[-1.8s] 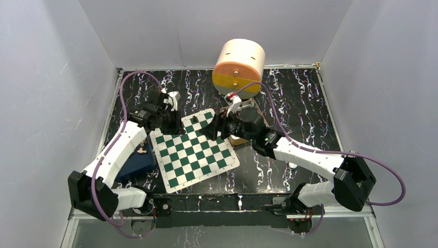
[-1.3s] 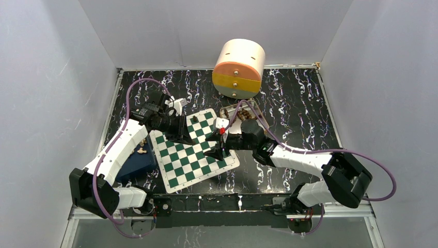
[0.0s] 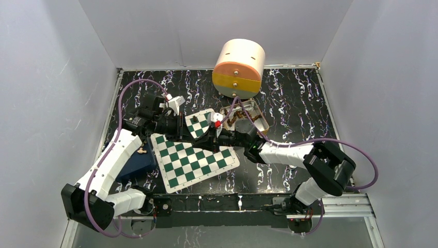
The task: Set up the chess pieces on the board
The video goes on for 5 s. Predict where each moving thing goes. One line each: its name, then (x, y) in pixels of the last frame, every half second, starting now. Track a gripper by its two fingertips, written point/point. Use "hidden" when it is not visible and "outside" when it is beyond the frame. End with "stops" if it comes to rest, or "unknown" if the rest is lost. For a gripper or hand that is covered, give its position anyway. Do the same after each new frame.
robot's left gripper: (192, 140)/(194, 140) (185, 135)/(187, 134) (171, 125)/(174, 125) (160, 121)/(162, 120) (155, 128)/(157, 127) (156, 130)/(158, 129) (156, 130)/(158, 129) (154, 131)/(159, 128) (152, 122)/(161, 117) (157, 129)/(172, 123) (157, 137)/(173, 131)
robot's right gripper: (192, 143)/(192, 143) (193, 151)/(197, 137) (203, 150)/(210, 132) (207, 149)/(215, 132) (207, 149)/(215, 133) (206, 150)/(215, 134) (206, 150)/(215, 135) (206, 151)/(215, 136) (207, 137)/(222, 128) (232, 120)/(245, 116) (238, 116)/(241, 116)

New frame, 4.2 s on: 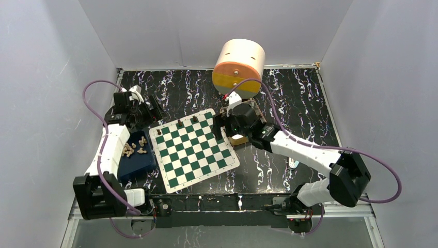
dark chess pawn: hidden (239, 114) (239, 114) hidden hidden hidden hidden hidden hidden hidden (211, 122)
robot's left gripper: (152, 123)/(167, 115) (159, 137)/(174, 131) (156, 136)/(172, 130) stops
robot's right gripper: (212, 130)/(229, 122) (241, 116)/(246, 115) (235, 114)/(239, 113) (232, 112)/(236, 111) (233, 112)/(235, 111) (235, 112)/(237, 112) (235, 109)/(237, 108) (221, 105)/(222, 104) (211, 115)/(213, 115) (210, 118)/(212, 117) (210, 120)/(211, 119)

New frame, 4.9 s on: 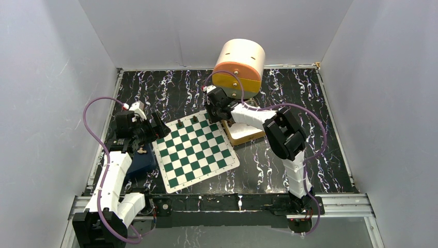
dark chess piece: (232, 122) (232, 122) (232, 122) (232, 122) (232, 122) (232, 122) (233, 123) (231, 121) hidden (226, 112) hidden
robot's right gripper: (210, 119)/(211, 119) (209, 120)/(212, 118) (206, 120)/(212, 117) (213, 106)/(218, 104) (229, 110)/(233, 109) (227, 116)/(231, 115) (228, 121)/(231, 120) (230, 120)/(232, 120) (233, 116)/(235, 116) (224, 108)/(225, 108) (203, 117)/(204, 116)

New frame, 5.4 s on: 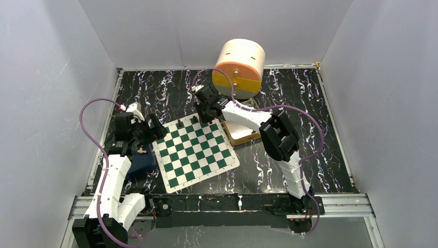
robot's right gripper: (201, 121)/(202, 121) (201, 122)/(203, 122) (203, 124)/(204, 123) (202, 123)/(205, 122) (201, 120)/(205, 118) (218, 104)/(222, 103) (240, 112)/(245, 110) (237, 115)/(242, 113) (239, 117)/(243, 116) (240, 118)/(242, 117) (237, 114)/(239, 113)

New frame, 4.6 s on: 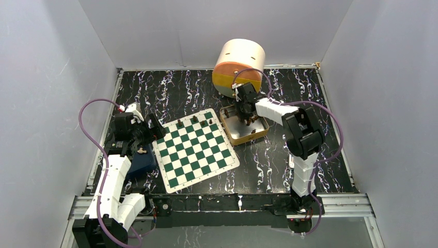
dark chess piece: (242, 118) hidden hidden (201, 130) (201, 130) (203, 131) (194, 129) (181, 127) (170, 125) (166, 128) (165, 130)
robot's left gripper: (148, 137)/(166, 130) (156, 135)/(171, 128) (171, 122)/(179, 115) (189, 129)/(196, 122) (192, 129)/(197, 124) (196, 131)/(199, 128) (196, 129)/(197, 128) (180, 118)/(181, 117) (167, 124)/(169, 123) (163, 126)/(165, 126) (162, 128)/(164, 128)
robot's right gripper: (240, 118)/(242, 117) (234, 113)/(236, 112) (214, 127)/(216, 125) (205, 132)/(206, 129) (203, 134)/(204, 131) (202, 134)/(203, 131) (202, 134)/(203, 131) (207, 137)/(208, 134) stops

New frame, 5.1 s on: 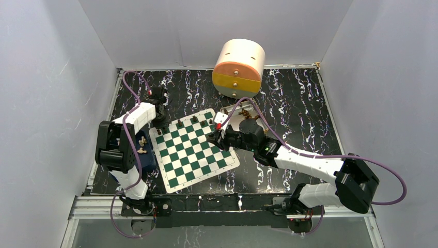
dark chess piece: hidden hidden (227, 113) hidden hidden (211, 105) hidden hidden hidden (201, 121) hidden
robot's left gripper: (162, 128)/(164, 128) (160, 126)/(167, 124) (181, 119)/(186, 119) (187, 120)/(193, 123) (197, 110)/(205, 114) (207, 106)/(215, 109) (206, 101)/(214, 105) (209, 103)/(212, 104) (210, 114)/(212, 114) (196, 122)/(198, 123) (168, 133)/(169, 133)
robot's right gripper: (207, 139)/(208, 136) (206, 140)/(207, 138) (200, 139)/(202, 137) (209, 120)/(210, 121) (212, 100)/(213, 102) (212, 98)/(212, 100) (211, 101)/(211, 103) (211, 101)/(211, 103) (213, 112)/(214, 115) (216, 120)/(225, 126) (226, 128)/(237, 130)

